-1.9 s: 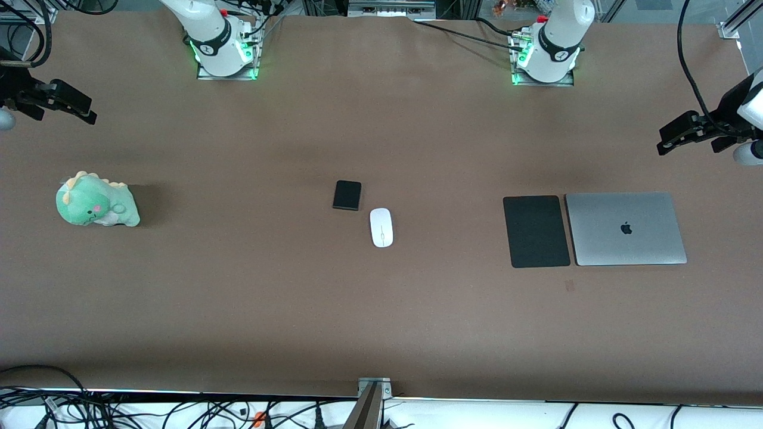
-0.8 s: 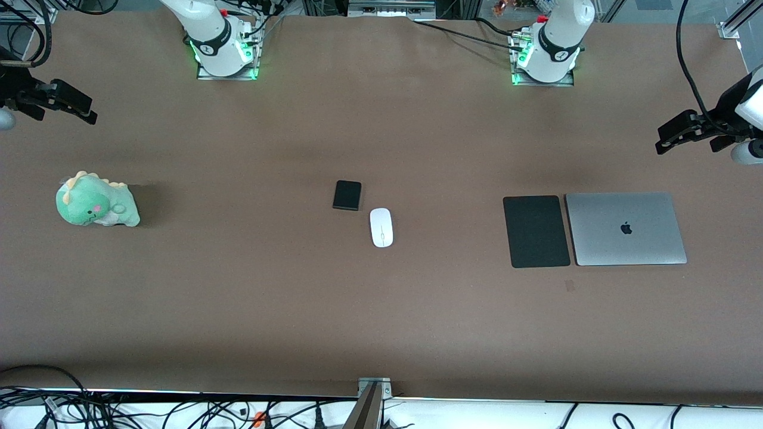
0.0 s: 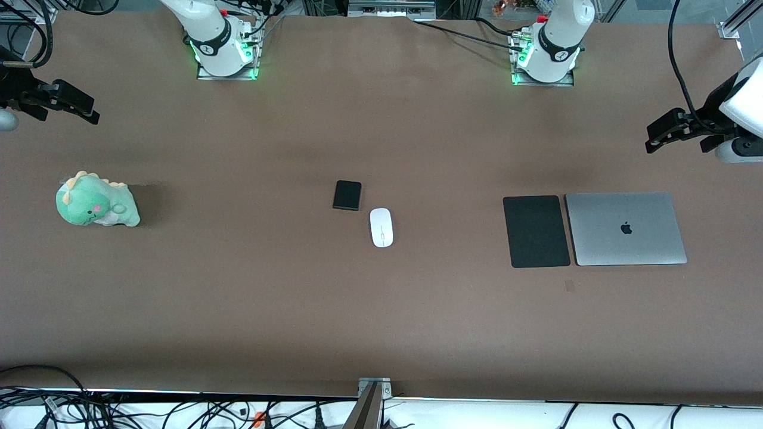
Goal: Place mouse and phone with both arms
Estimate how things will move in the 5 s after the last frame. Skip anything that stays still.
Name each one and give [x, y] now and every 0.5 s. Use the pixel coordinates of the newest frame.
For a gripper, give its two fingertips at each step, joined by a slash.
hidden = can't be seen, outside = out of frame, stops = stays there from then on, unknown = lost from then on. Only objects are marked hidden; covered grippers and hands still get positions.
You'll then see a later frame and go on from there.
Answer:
robot's left gripper: [649, 148]/[700, 147] [650, 148]/[701, 147] [650, 148]/[701, 147] [635, 147]/[685, 148] [556, 163]/[598, 168] [455, 199]/[493, 197] [399, 211]/[433, 207] [369, 208]/[401, 204] [367, 220]/[397, 216] [365, 222]/[395, 218] [370, 223]/[390, 220]
robot's right gripper: [48, 116]/[95, 120] [51, 115]/[98, 119] [54, 114]/[101, 117] [66, 121]/[112, 124] [76, 128]/[121, 130] stops

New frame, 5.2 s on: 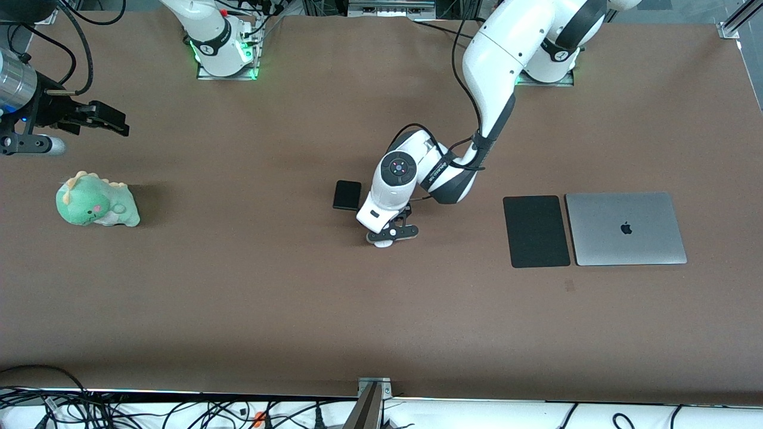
white computer mouse: [381, 228] [387, 235] [441, 246] [512, 233] [543, 222] stops
robot's left gripper: [370, 223]/[389, 221] [376, 230]/[396, 227] [426, 239]/[448, 238] [506, 221]/[529, 222] [534, 213]/[555, 214] [533, 219]/[552, 221] [531, 222]/[557, 223] [537, 223]/[569, 225] [564, 211]/[600, 214] [615, 167]/[659, 168] [656, 149]/[706, 149]
robot's right gripper: [80, 130]/[125, 132] [80, 130]/[125, 132] [95, 131]/[138, 132] [181, 148]/[221, 157] [276, 169]/[311, 180] [316, 179]/[349, 189] [330, 194]/[362, 203] stops

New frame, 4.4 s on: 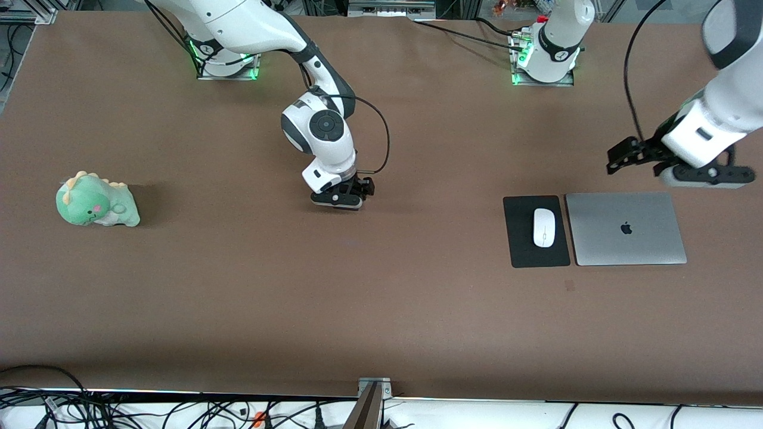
small black phone: [347, 195] [343, 197] [339, 199] [329, 201] [273, 211] [223, 211] [192, 209] [185, 212] stops
robot's left gripper: [609, 171]/[652, 172] [653, 150]/[702, 150] [662, 141]/[717, 141] [664, 144]/[719, 144] [659, 138]/[713, 138] stops
robot's right gripper: [334, 195]/[363, 197] [333, 195]/[361, 197] [335, 196]/[359, 198] [313, 207]/[339, 207] [256, 218]/[283, 216] [204, 212]/[231, 211] [176, 209]/[202, 209] [167, 214]/[193, 213] [163, 215]/[194, 214] [143, 212]/[176, 211] [102, 191]/[142, 191]

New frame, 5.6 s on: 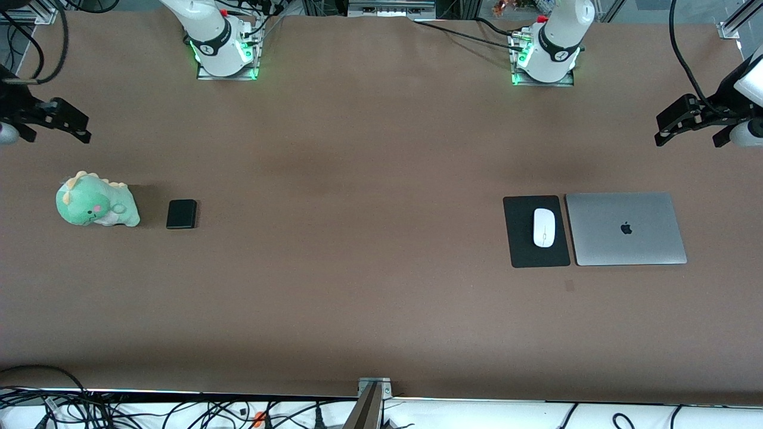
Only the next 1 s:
robot's right gripper: [35, 138]/[86, 139] [19, 125]/[72, 126] [23, 126]/[76, 127]

